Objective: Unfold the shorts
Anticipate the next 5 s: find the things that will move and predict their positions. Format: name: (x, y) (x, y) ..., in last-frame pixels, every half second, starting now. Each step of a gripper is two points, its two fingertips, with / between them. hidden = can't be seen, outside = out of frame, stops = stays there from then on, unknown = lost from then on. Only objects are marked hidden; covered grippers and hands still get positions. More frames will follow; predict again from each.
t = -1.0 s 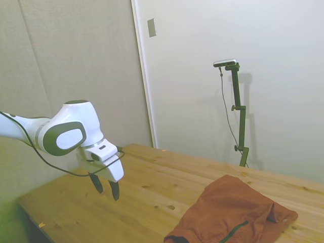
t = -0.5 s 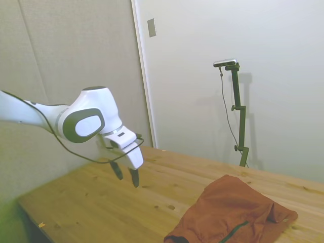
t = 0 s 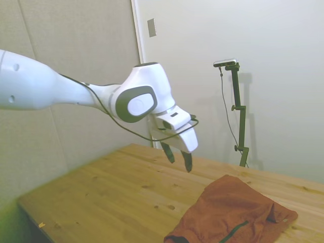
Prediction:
rust-brown shorts: (230, 218) (230, 218) (230, 218) (230, 218) (230, 218) (230, 218) (230, 217) (231, 217) (231, 216) (230, 213) (225, 209)
gripper: (192, 170)/(177, 161) (245, 179)/(228, 168) (265, 201)/(250, 186) (269, 217)/(254, 199) (274, 222)/(259, 203) (272, 221)/(257, 203) (270, 218)/(260, 205) (267, 214)/(262, 208) (263, 205)/(263, 204) (236, 170)/(236, 170) (192, 150)/(192, 150)

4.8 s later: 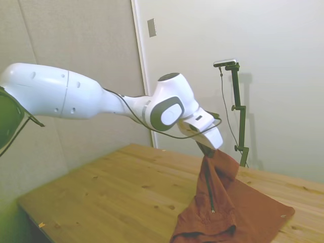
rust-brown shorts: (227, 210) (222, 208) (221, 209) (221, 209) (221, 209) (221, 209) (221, 209) (221, 209) (220, 209) (220, 209) (213, 208)
gripper: (209, 156)/(209, 156) (176, 153)/(176, 153) (169, 160)/(167, 160) (180, 153)/(172, 153) (205, 168)/(188, 168) (218, 190)/(197, 188) (217, 198)/(196, 195) (213, 197)/(196, 194) (209, 197)/(200, 195) (205, 193)/(201, 192) (170, 179)/(166, 179)

